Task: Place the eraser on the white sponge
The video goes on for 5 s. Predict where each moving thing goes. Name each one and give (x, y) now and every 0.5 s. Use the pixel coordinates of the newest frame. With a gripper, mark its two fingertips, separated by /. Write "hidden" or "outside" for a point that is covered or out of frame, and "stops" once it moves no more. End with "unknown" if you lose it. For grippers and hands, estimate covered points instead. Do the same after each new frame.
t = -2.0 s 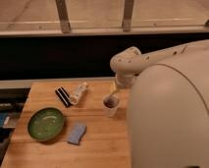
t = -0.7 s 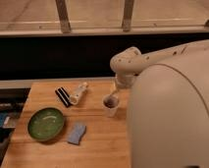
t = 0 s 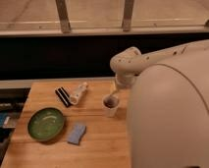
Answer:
robot's right gripper: (113, 95)/(134, 91) (104, 93)/(125, 86) (87, 91)/(106, 79) (67, 91)/(85, 77) (56, 95)/(72, 81) (59, 97)/(76, 84) (58, 100)/(74, 86) (58, 99)/(71, 86) (59, 101)/(72, 89) (56, 102)/(69, 91) (59, 101)/(65, 95)

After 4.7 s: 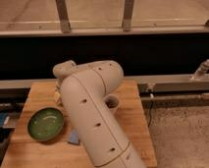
black and white striped eraser: (64, 97) (63, 98) (62, 96) (65, 92) (75, 96) (77, 101) (77, 107) (77, 111) (78, 115) (77, 121) (76, 128)
white plastic bottle: hidden hidden hidden hidden (88, 94) (89, 95) (89, 95) (90, 96) stops
robot's right gripper: (57, 102)/(68, 92) (61, 100)/(65, 97) (63, 96)/(64, 96) (65, 89)/(66, 89) (75, 94)/(76, 93) (77, 101)/(78, 100) (77, 107)/(78, 106) (77, 107)/(78, 106) (78, 111)/(79, 111) (76, 119)/(77, 119) (75, 125)/(77, 124)

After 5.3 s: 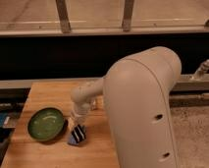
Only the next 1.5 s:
robot's right gripper: (76, 128)/(77, 127) (71, 132)/(83, 126) (66, 133)/(86, 122) (65, 132)/(85, 121)

